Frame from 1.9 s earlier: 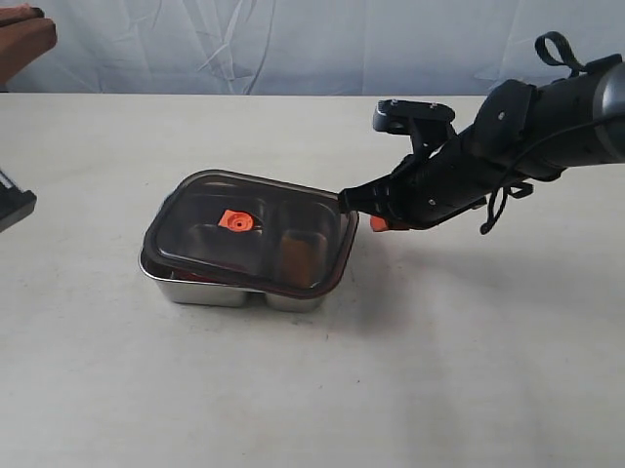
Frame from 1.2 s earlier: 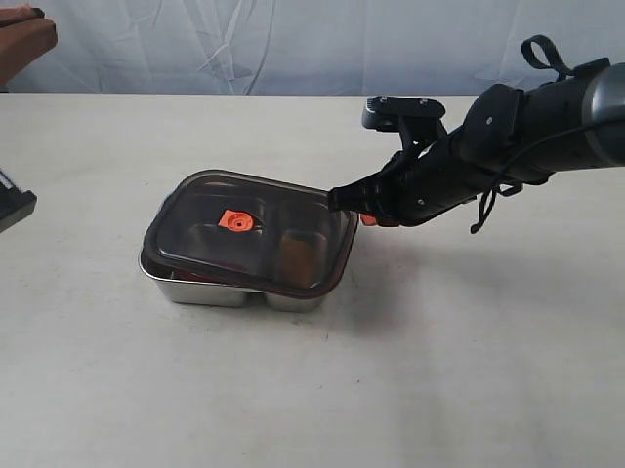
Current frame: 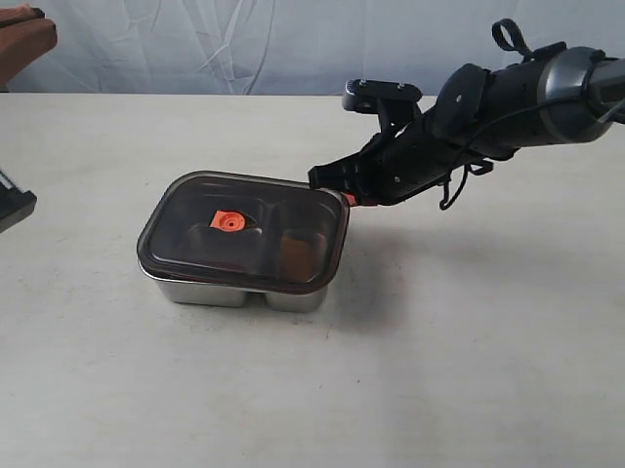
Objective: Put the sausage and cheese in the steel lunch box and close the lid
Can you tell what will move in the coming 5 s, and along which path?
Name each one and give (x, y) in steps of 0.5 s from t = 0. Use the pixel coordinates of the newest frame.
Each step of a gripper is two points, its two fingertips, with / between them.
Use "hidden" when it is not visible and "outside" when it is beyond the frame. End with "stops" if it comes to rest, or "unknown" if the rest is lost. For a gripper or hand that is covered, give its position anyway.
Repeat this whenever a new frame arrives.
robot's left gripper: (53, 22)/(54, 23) (54, 23)/(55, 24) (54, 23)/(55, 24) (55, 24)/(55, 25) (152, 143)/(152, 143) (178, 184)/(178, 185) (205, 213)/(205, 213) (206, 224)/(207, 224) (208, 232)/(208, 233) (205, 242)/(206, 242) (178, 217)/(178, 218)
robot's right gripper: (345, 198)/(345, 198) (361, 197)/(361, 197) (346, 205)/(346, 205) (345, 206)/(345, 206) (345, 170)/(345, 170) (342, 172)/(342, 172) (330, 188)/(330, 188) (312, 178)/(312, 178) (313, 200)/(313, 200) (307, 200)/(307, 200) (307, 200)/(307, 200)

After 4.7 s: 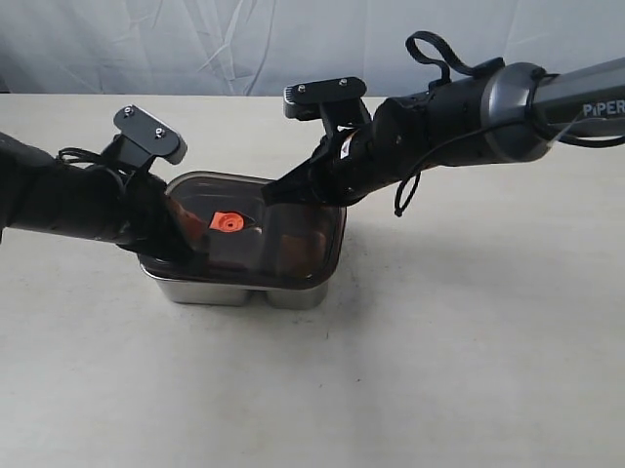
robot's left gripper: (199, 231)/(200, 231) (180, 223)/(180, 224) (181, 226)/(182, 226) (188, 187)/(188, 188) (197, 190)/(198, 190) (198, 185)/(198, 185) (198, 185)/(198, 185) (198, 185)/(198, 185) (196, 188)/(196, 188) (191, 216)/(192, 217) (187, 228)/(187, 228)
robot's right gripper: (307, 200)/(307, 200) (306, 198)/(306, 198) (308, 200)/(308, 200) (308, 161)/(308, 161) (330, 159)/(330, 159) (351, 176)/(351, 176) (348, 186)/(348, 186) (335, 189)/(335, 189) (333, 149)/(333, 149) (293, 198)/(293, 198) (294, 212)/(294, 212)

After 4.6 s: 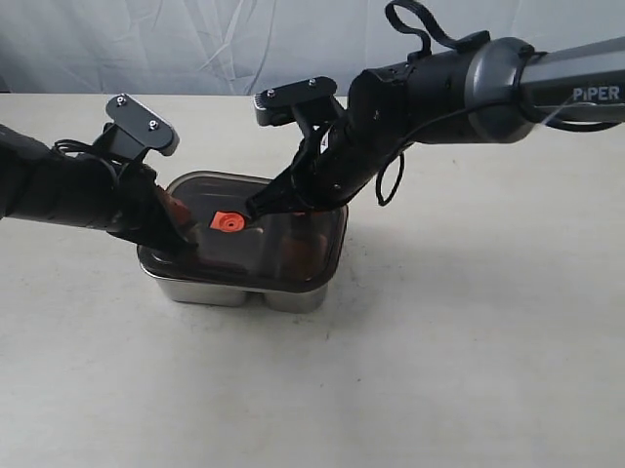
robot's left gripper: (187, 219)/(188, 219) (187, 228)/(188, 229) (188, 226)/(188, 226) (188, 224)/(189, 224) (167, 131)/(168, 132) outside outside stops
robot's right gripper: (294, 205)/(294, 205) (293, 215)/(293, 215) (296, 222)/(296, 222) (293, 257)/(293, 257) (310, 212)/(310, 212) (417, 209)/(417, 209) (452, 213)/(452, 213) outside outside outside outside

